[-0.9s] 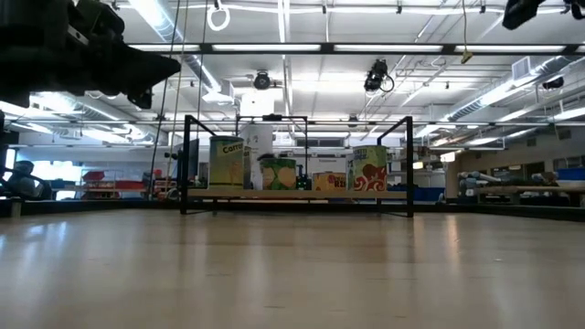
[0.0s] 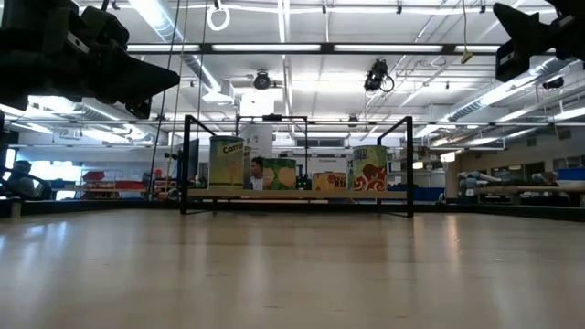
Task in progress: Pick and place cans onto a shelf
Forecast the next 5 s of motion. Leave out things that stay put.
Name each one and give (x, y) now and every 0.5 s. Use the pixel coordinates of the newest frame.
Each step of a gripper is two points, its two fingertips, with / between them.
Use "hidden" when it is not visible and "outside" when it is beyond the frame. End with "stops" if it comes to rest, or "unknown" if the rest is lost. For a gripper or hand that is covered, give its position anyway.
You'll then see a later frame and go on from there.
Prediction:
robot's left gripper: (178, 80)/(176, 78) (178, 81)/(176, 78) (178, 81)/(176, 79) (146, 105)/(143, 103) (144, 73)/(141, 71) (145, 66)/(142, 63) stops

